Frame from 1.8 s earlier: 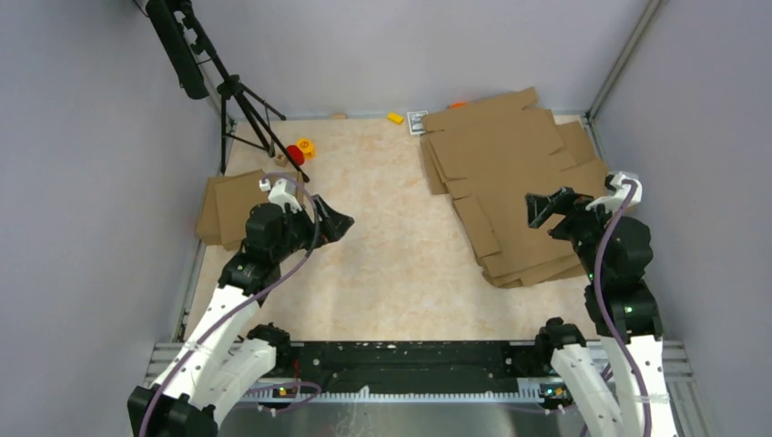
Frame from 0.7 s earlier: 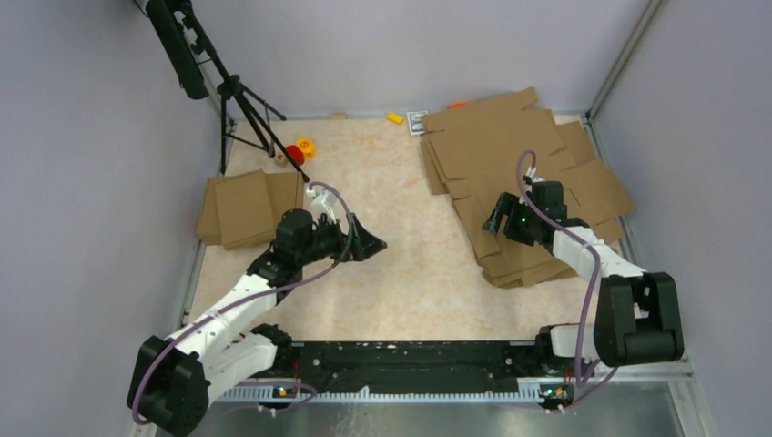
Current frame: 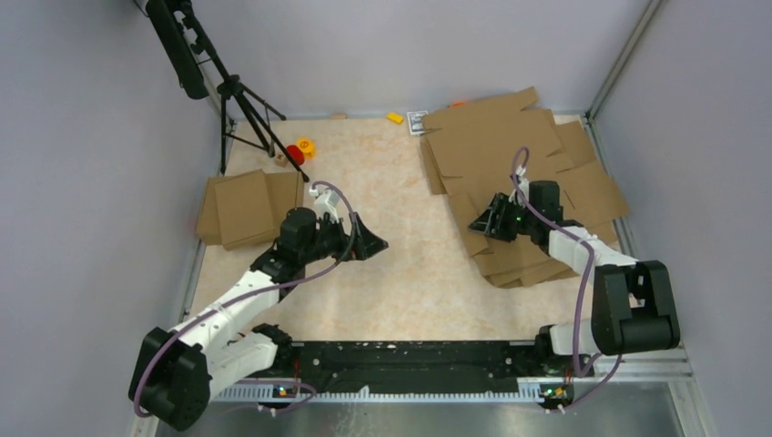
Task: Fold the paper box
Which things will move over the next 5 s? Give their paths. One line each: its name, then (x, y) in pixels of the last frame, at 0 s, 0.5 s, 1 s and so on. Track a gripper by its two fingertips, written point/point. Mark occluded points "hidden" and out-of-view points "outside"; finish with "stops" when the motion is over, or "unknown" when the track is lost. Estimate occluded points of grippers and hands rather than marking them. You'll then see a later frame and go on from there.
brown cardboard box blank: (517, 185) (506, 191) (426, 213) (420, 214) (417, 214) (417, 214) (413, 205) (409, 198) (405, 193) (401, 187) (402, 184)
robot's left gripper: (365, 244)/(387, 243) (364, 239)/(388, 238) (338, 241)/(367, 233) (338, 251)/(365, 242) (342, 256)/(370, 248) (347, 248)/(375, 241) (347, 225)/(376, 219) (354, 228)/(381, 223) (353, 230)/(380, 225) (362, 225)/(387, 223) (397, 234)/(421, 238)
robot's right gripper: (469, 228)/(477, 231) (452, 234)/(452, 234) (411, 263)/(412, 262) (443, 238)/(465, 236) (484, 254)/(506, 268) (475, 252)/(492, 266) (470, 245)/(481, 255) (458, 234)/(467, 241) (464, 242)/(466, 243) (466, 222)/(468, 222) (467, 219)/(469, 219)

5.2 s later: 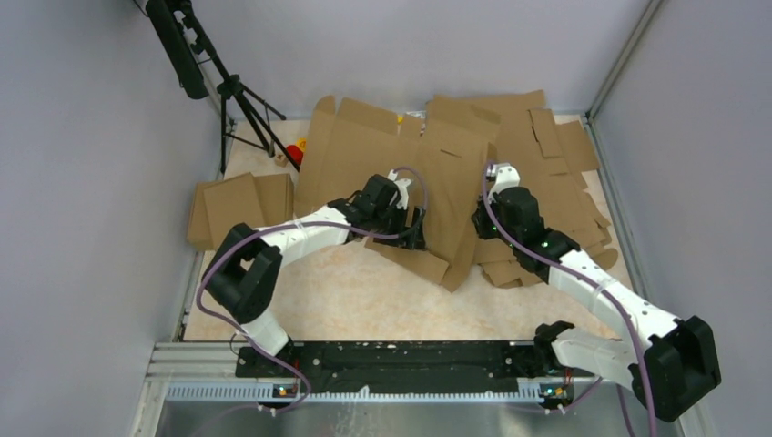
brown cardboard box blank: (403, 183) (418, 185) (421, 182) (420, 180) (420, 181) (419, 186) (413, 190) (395, 196) (400, 197) (408, 199) (408, 199)
robot's left gripper: (402, 243)/(425, 247) (415, 243)/(436, 247) (431, 224)/(431, 224) (446, 231)/(446, 231) (446, 253)/(446, 253) (427, 290)/(427, 290) (425, 291)/(425, 291) (421, 285)/(421, 285) stops
robot's right gripper: (474, 216)/(475, 216) (495, 218)/(496, 218) (498, 215)/(499, 215) (496, 209)/(497, 209) (500, 208)/(501, 208) (503, 208)/(503, 208) (497, 216)/(497, 216) (481, 223)/(482, 223) (484, 227)/(489, 226) (492, 183)/(519, 188) (495, 189)/(511, 201)

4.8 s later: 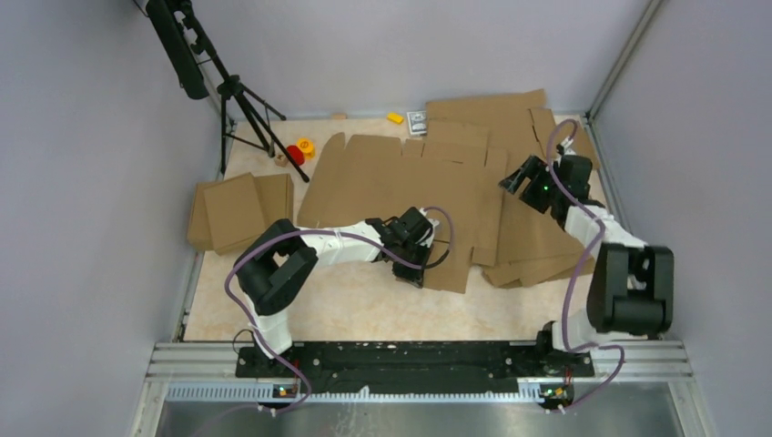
robot's left gripper: (421, 284)/(421, 284) (421, 284)/(421, 284) (419, 284)/(419, 284) (406, 257)/(413, 259) (338, 231)/(360, 230) (301, 208)/(332, 200) (286, 213)/(314, 198) (326, 209)/(334, 206) (333, 200)/(335, 200) stops
robot's right gripper: (501, 184)/(520, 196) (490, 177)/(498, 184) (488, 177)/(488, 177) (485, 166)/(485, 166) (497, 166)/(497, 166) (498, 168)/(499, 167) (498, 168)/(498, 168) (496, 168)/(497, 168) (492, 168)/(492, 168) (482, 173)/(485, 171) (468, 177)/(470, 176)

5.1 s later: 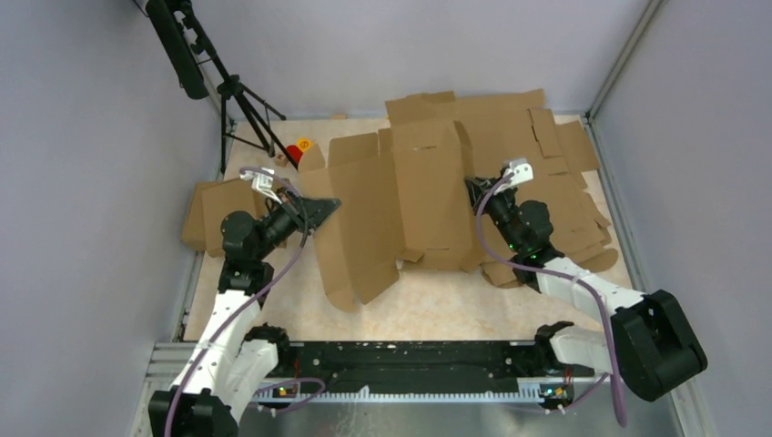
robot's left gripper: (339, 200)/(339, 200) (342, 212)/(342, 212) (342, 222)/(342, 222) (342, 222)/(342, 222) (344, 224)/(344, 224) (343, 224)/(343, 224) (339, 222)/(339, 222) stops
robot's right gripper: (466, 177)/(468, 176) (466, 182)/(467, 182) (462, 188)/(467, 187) (459, 210)/(471, 207) (468, 235)/(475, 234) (465, 232)/(469, 233) (449, 217)/(458, 219) (446, 239)/(470, 239) (442, 259)/(465, 249) (431, 260)/(458, 250) (434, 263)/(460, 255)

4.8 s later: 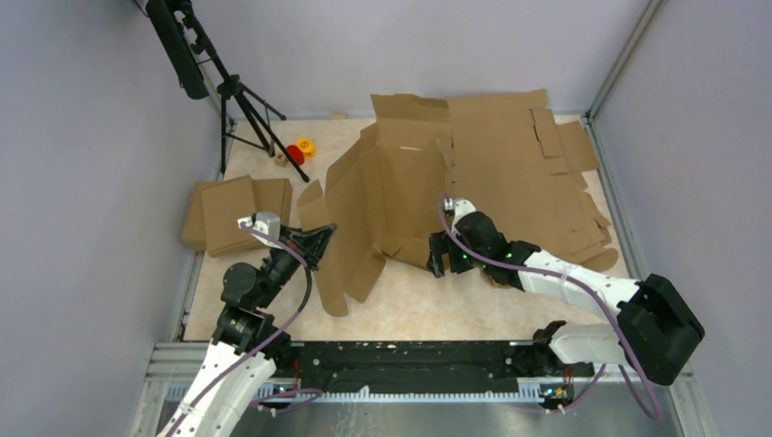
brown cardboard box blank: (384, 199) (391, 200) (397, 203) (391, 200) (368, 189) (366, 186) (371, 187) stops
robot's left gripper: (335, 224)/(335, 224) (336, 227)/(336, 227) (336, 227)/(336, 227) (333, 227)/(333, 227) (320, 216)/(320, 216) (317, 218)/(317, 218) (316, 219)/(316, 219) (316, 219)/(316, 219) (318, 220)/(318, 220) (319, 220)/(319, 220) (319, 228)/(324, 228)
robot's right gripper: (429, 264)/(455, 255) (442, 253)/(469, 248) (459, 242)/(490, 234) (447, 251)/(470, 242) (414, 216)/(437, 210) (414, 212)/(441, 207) (434, 221)/(462, 216) (448, 217)/(475, 212) (422, 225)/(435, 221) (422, 237)/(428, 236) (425, 246)/(429, 245)

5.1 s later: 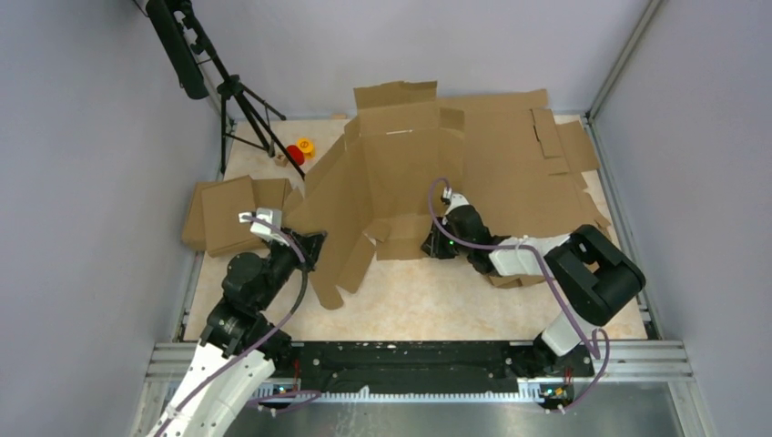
robot's right gripper: (422, 247)/(426, 247) (405, 258)/(410, 257) (404, 244)/(425, 240) (461, 202)/(485, 205) (452, 217)/(468, 222) (447, 211)/(451, 215) (449, 213)/(458, 219) (454, 202)/(473, 206) (448, 199)/(455, 202) (444, 196)/(449, 200) (439, 208)/(450, 214)

